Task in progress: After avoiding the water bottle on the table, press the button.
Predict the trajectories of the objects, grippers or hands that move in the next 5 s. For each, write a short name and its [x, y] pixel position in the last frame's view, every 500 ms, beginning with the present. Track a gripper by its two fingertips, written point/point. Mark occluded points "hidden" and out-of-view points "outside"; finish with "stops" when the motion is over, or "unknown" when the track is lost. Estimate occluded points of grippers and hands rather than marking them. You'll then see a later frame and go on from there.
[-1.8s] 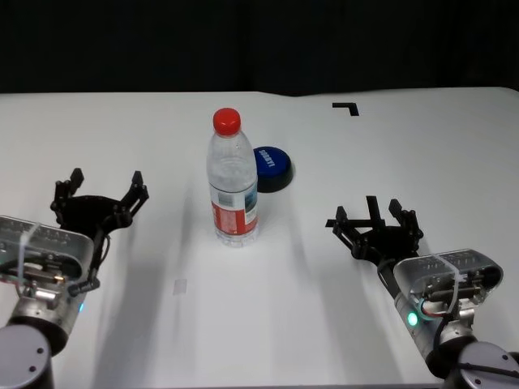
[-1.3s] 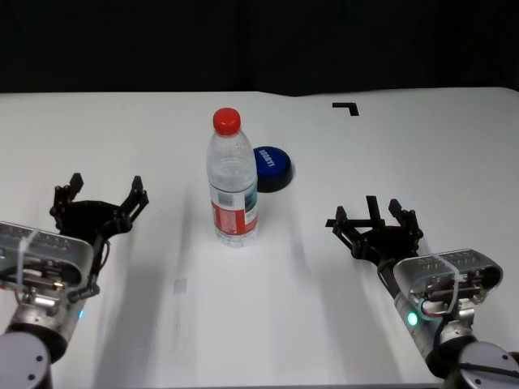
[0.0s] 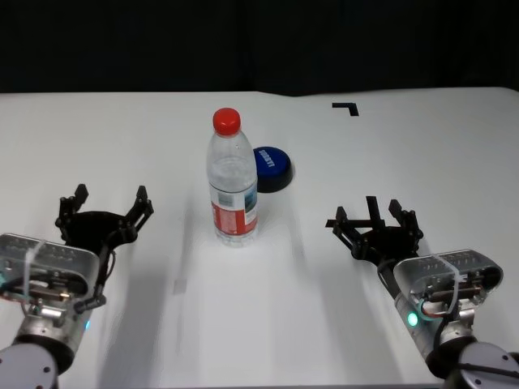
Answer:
robot's right gripper: [341, 203]/[391, 197] [341, 203]/[391, 197] [341, 203]/[391, 197] [340, 203]/[391, 197] [338, 201]/[389, 194] [335, 191]/[386, 184] [334, 175]/[387, 168] [333, 163]/[386, 156] [331, 159]/[383, 151] [328, 156]/[378, 148] [323, 149]/[372, 140]

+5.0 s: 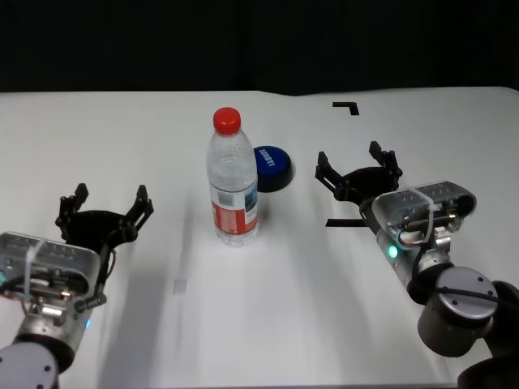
robot's right gripper: [323, 149]/[372, 140] [316, 141]/[365, 132] [314, 139]/[362, 129] [313, 138]/[360, 128] [309, 138]/[356, 127] [304, 141]/[350, 130] [297, 144]/[342, 131] [291, 142]/[335, 129] [287, 140]/[331, 126] [284, 138]/[327, 123] [282, 134]/[325, 120]

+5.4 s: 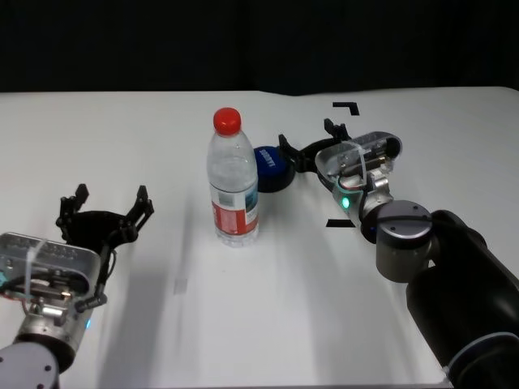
robot's right gripper: [280, 132]/[324, 118] [278, 133]/[321, 119] [274, 135]/[317, 121] [273, 139]/[315, 125] [273, 143]/[315, 129] [272, 148]/[314, 134] [271, 150]/[312, 135] [271, 139]/[313, 125] [276, 122]/[320, 110] [286, 118]/[332, 106] [295, 123]/[342, 112]

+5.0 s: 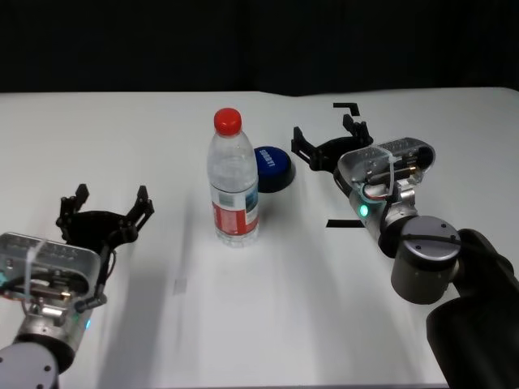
robot's right gripper: [295, 123]/[342, 112] [301, 129]/[348, 118] [305, 135]/[354, 124] [310, 140]/[359, 129] [314, 146]/[364, 134] [317, 153]/[366, 141] [317, 161]/[367, 148] [316, 172]/[366, 158] [316, 180]/[364, 167] [311, 185]/[360, 171] [307, 188]/[355, 173]

